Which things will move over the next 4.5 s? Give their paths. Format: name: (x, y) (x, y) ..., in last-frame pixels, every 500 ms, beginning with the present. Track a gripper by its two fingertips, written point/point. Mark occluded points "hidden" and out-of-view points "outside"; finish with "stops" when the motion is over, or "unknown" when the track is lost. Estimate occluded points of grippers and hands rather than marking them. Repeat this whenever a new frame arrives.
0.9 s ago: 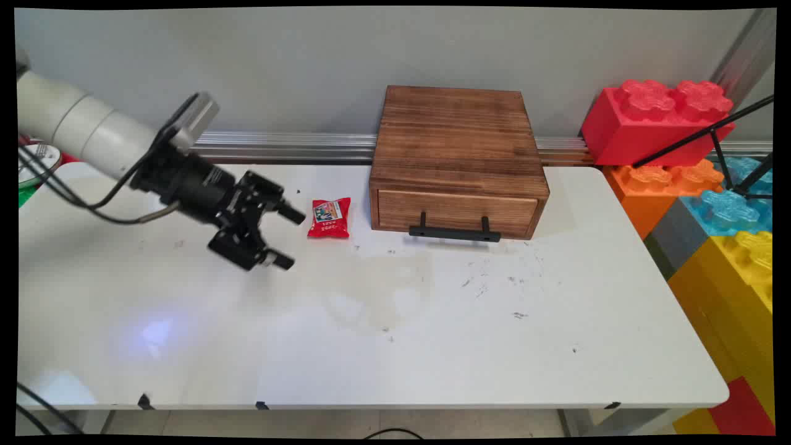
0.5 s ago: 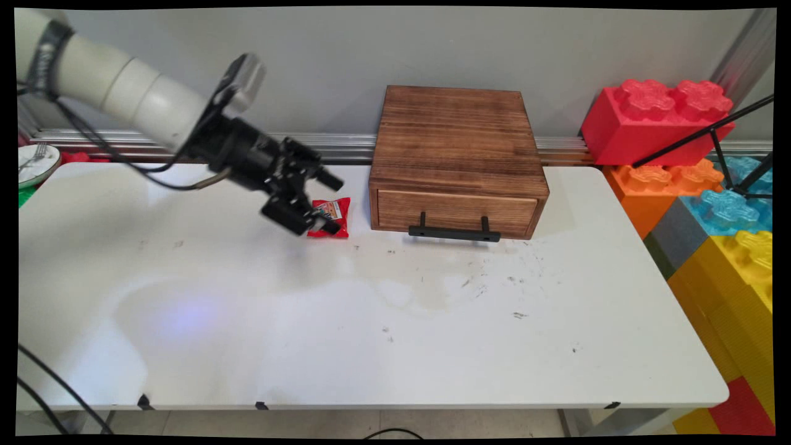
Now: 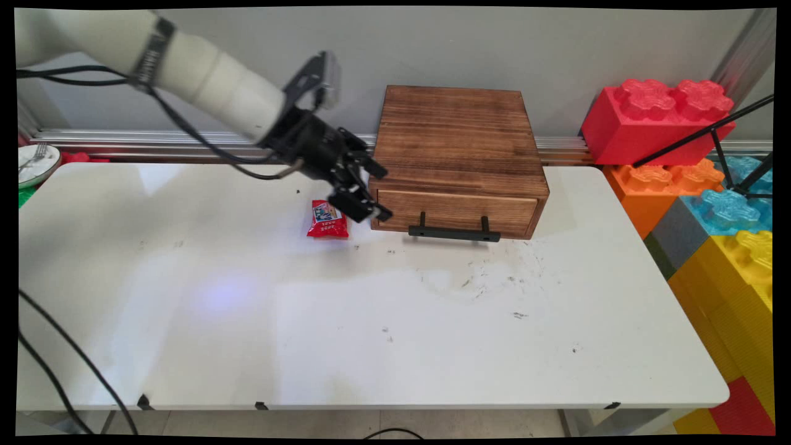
wooden drawer with black handle: (456, 167) (456, 167) (456, 167) (456, 167) (456, 168) (456, 179) (457, 197) (458, 217) (461, 239) (462, 257)
blue snack packet: hidden hidden hidden hidden hidden hidden (441, 194) (445, 214) (445, 231) (445, 247)
orange wrapped candy: hidden hidden hidden hidden hidden hidden (470, 206) (473, 227) (475, 247) (476, 265)
green wrapped candy: hidden hidden hidden hidden hidden hidden (489, 206) (492, 228) (494, 248) (497, 266)
black robot gripper: (386, 173)/(391, 216) (416, 187)/(418, 229) (438, 206)/(440, 247) (447, 222)/(448, 263) (450, 233)/(453, 277) (452, 249)/(455, 295) (447, 274)/(451, 324) (444, 303)/(447, 355) (444, 330)/(446, 386) (444, 354)/(445, 413)

